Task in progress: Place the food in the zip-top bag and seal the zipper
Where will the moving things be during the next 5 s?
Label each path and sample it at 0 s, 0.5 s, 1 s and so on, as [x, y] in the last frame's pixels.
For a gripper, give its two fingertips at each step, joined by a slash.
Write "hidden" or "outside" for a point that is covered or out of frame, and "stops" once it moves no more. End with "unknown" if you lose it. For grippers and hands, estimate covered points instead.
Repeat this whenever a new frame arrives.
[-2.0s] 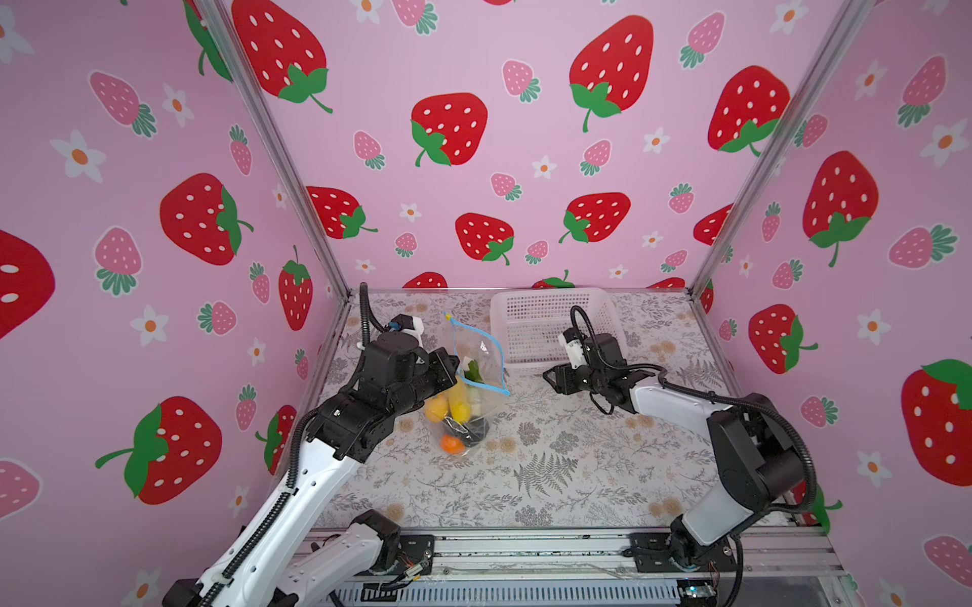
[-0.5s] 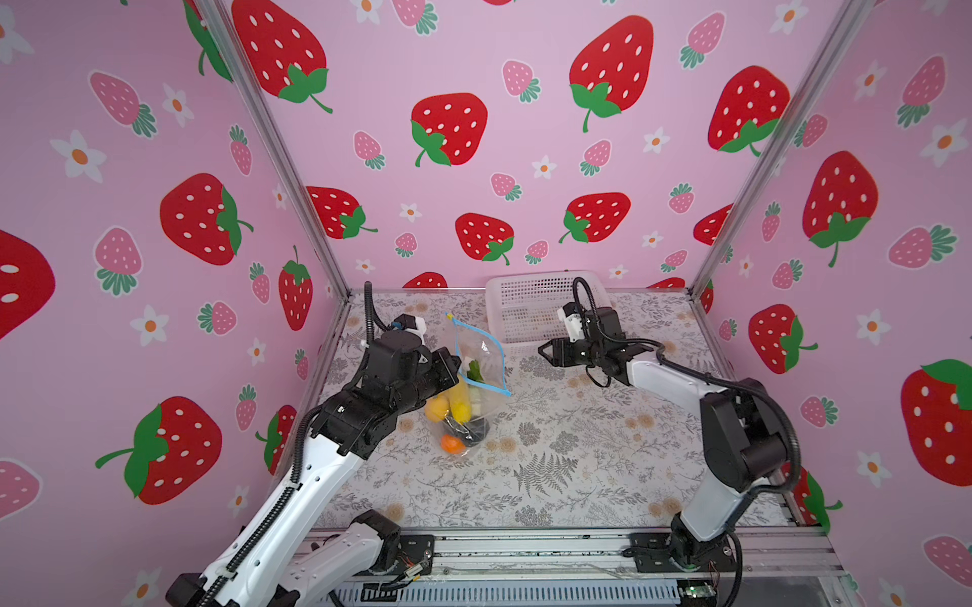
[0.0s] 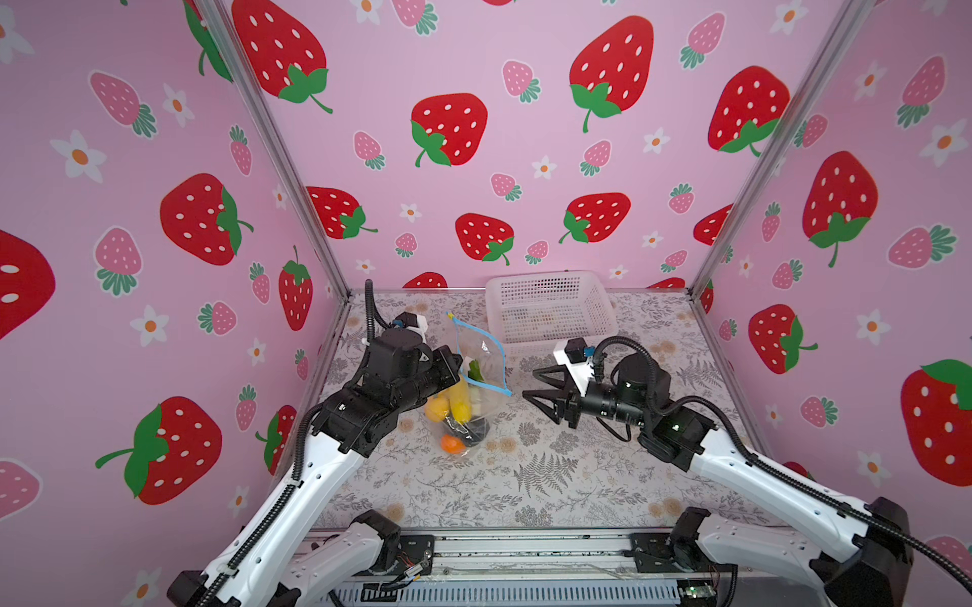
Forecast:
clear zip-top bag of toy food: [465, 390] [465, 390] [465, 390] [472, 390] [490, 389] [501, 385] [506, 385] stops
robot's left gripper: [461, 358]/[461, 358] [461, 358]/[462, 358] [460, 358]/[461, 358] [456, 358]/[458, 357] [433, 355]/[464, 347] [425, 350]/[459, 358] [443, 363]/[466, 380] [430, 368]/[453, 382] [436, 348]/[454, 359] [442, 345]/[457, 356] [452, 351]/[453, 352]
robot's right gripper: [523, 394]/[532, 375] [505, 404]/[512, 387] [503, 391]/[503, 391] [508, 377]/[508, 377] [519, 353]/[519, 353] [540, 341]/[540, 341] [552, 341]/[552, 341] [549, 348]/[549, 348] [553, 347]/[553, 347] stops

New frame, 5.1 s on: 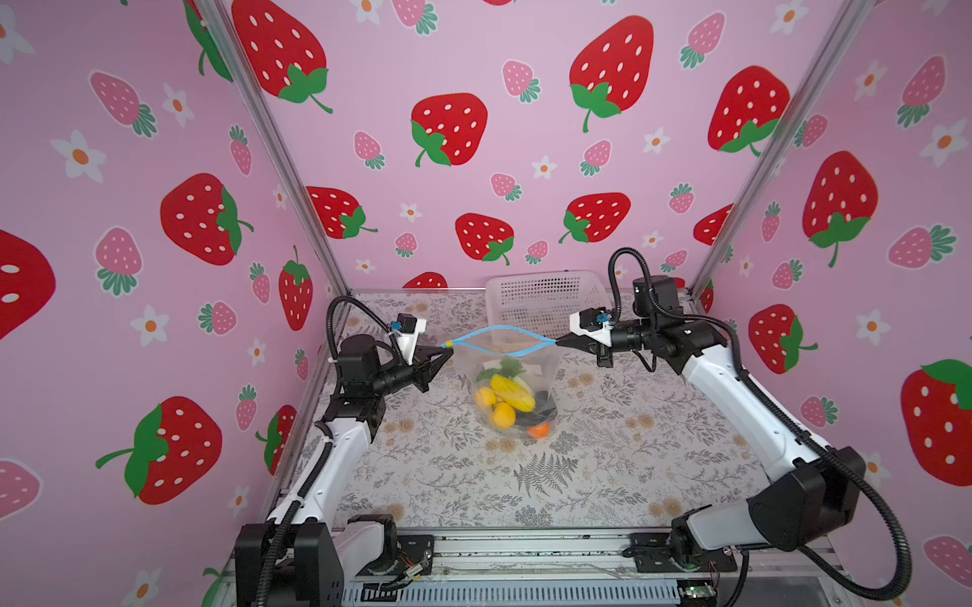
robot's left gripper: [452, 351]/[453, 351] [450, 348]/[451, 348] [455, 363]/[456, 363] [459, 363]/[460, 363] [467, 364]/[467, 365] stops
robot's right gripper: [557, 342]/[557, 342] [563, 335]/[563, 335] [574, 333]/[574, 333] [577, 339]/[578, 330] [535, 377]/[531, 335] [487, 372]/[480, 345] [483, 365]/[479, 351] [482, 366]/[481, 364] stops

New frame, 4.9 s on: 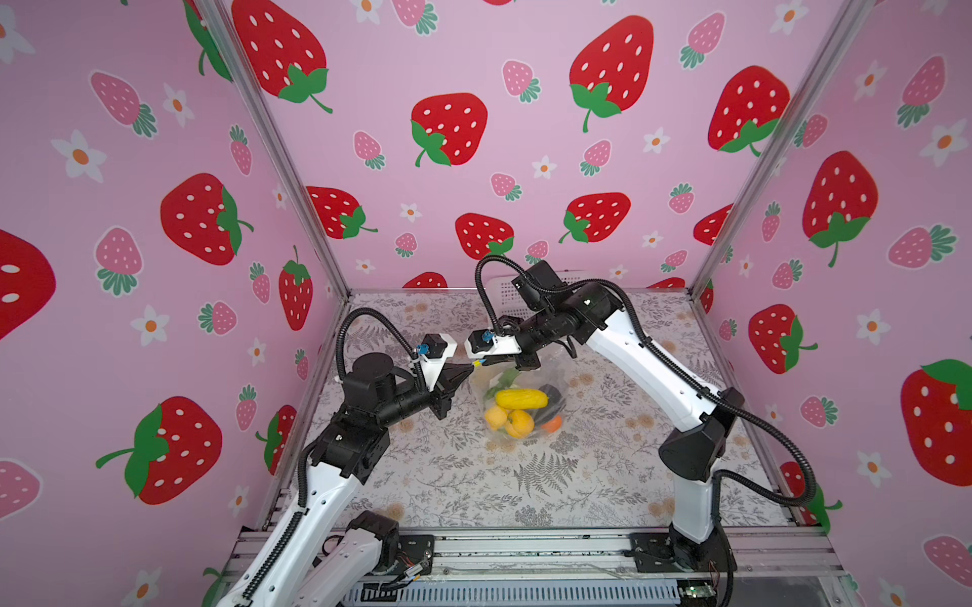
robot's left gripper: [473, 368]/[473, 368] [472, 369]/[473, 369] [472, 369]/[473, 369] [472, 369]/[473, 369] [472, 369]/[472, 369] [470, 367]/[470, 368] [466, 364]/[466, 364] [458, 358]/[458, 359] [450, 354]/[451, 355] stops
robot's right gripper: [484, 364]/[484, 363] [487, 372]/[482, 359] [482, 368]/[477, 354] [477, 369]/[475, 363] [477, 368]/[476, 366] [478, 367]/[476, 364] [484, 361]/[483, 358] [490, 356]/[489, 353] [494, 352]/[493, 349] [495, 357]/[490, 335] [491, 350]/[488, 338]

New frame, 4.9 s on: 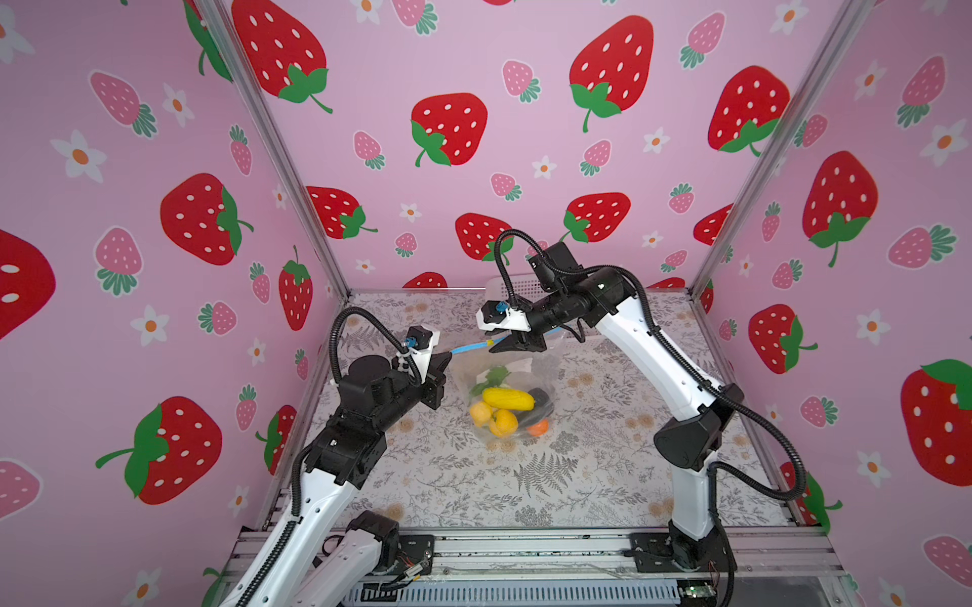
clear zip-top bag of toy food: [509, 388] [509, 388] [508, 388] [507, 388] [506, 388] [503, 389] [498, 390] [494, 388] [487, 387] stops
robot's left gripper: [450, 355]/[451, 355] [451, 355]/[451, 356] [451, 356]/[451, 356] [451, 355]/[451, 356] [450, 355]/[451, 356] [447, 355]/[447, 355] [438, 354]/[439, 354] [429, 352]/[429, 352] [421, 350]/[421, 350] stops
robot's right gripper: [490, 351]/[487, 336] [491, 353]/[487, 337] [489, 350]/[487, 342] [489, 348]/[487, 343] [490, 346]/[489, 342] [490, 345]/[489, 342] [492, 343]/[491, 340] [496, 339]/[496, 336] [507, 335]/[507, 332] [512, 332]/[512, 329] [516, 330]/[516, 327]

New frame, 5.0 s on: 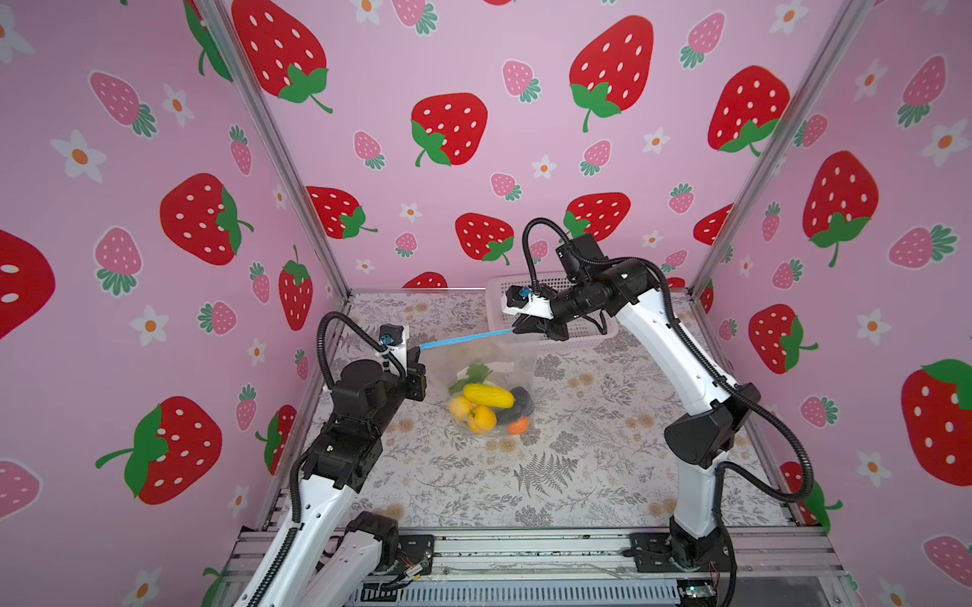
robot's left gripper: [417, 349]/[418, 350] [417, 350]/[417, 350] [416, 350]/[416, 350] [416, 350]/[416, 350] [415, 351]/[416, 351] [435, 347]/[436, 347] stops
robot's right gripper: [516, 330]/[516, 327] [521, 328]/[521, 325] [527, 326]/[526, 322] [532, 322]/[532, 319] [534, 325]/[534, 315] [514, 342]/[511, 315] [502, 341]/[499, 326] [500, 338]/[498, 330] stops

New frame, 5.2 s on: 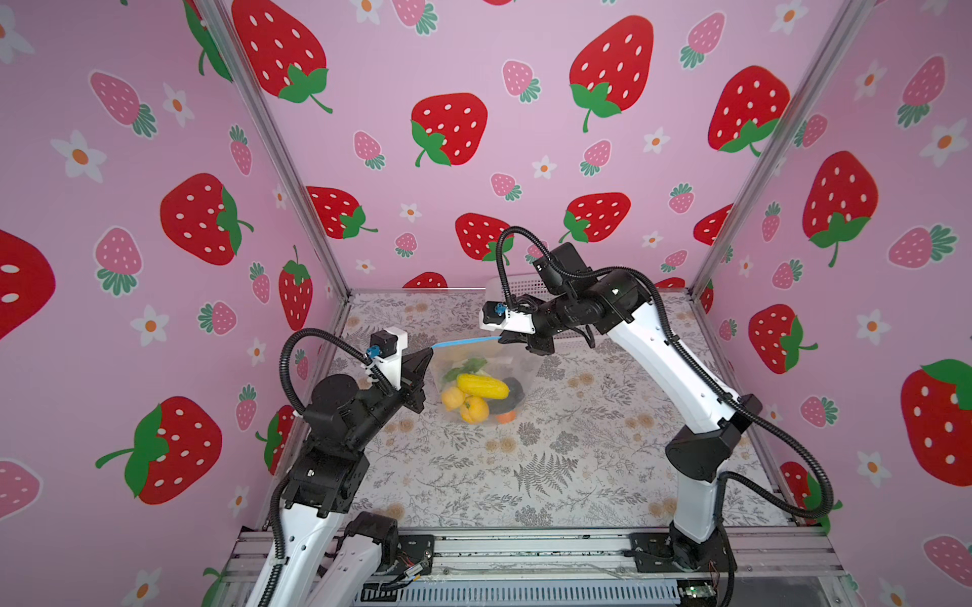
clear zip-top bag of toy food: [483, 381] [482, 404] [480, 428] [467, 414] [458, 404] [456, 405] [488, 402] [521, 410] [537, 424] stops
robot's left gripper: [431, 351]/[432, 351] [423, 384]/[424, 385] [415, 375]/[442, 386] [402, 359]/[443, 368] [368, 352]/[412, 347] [354, 358]/[398, 347] [370, 360]/[411, 351] [397, 365]/[433, 358] [410, 367]/[446, 363] [416, 371]/[451, 368] [445, 383]/[477, 385]
robot's right gripper: [500, 342]/[500, 341] [498, 389]/[498, 389] [493, 406]/[494, 406] [471, 383]/[472, 383] [455, 375]/[455, 375] [447, 381]/[448, 381] [523, 373]/[524, 373] [579, 397]/[579, 397] [589, 426]/[589, 426] [590, 433]/[593, 434] [585, 399]/[595, 402]

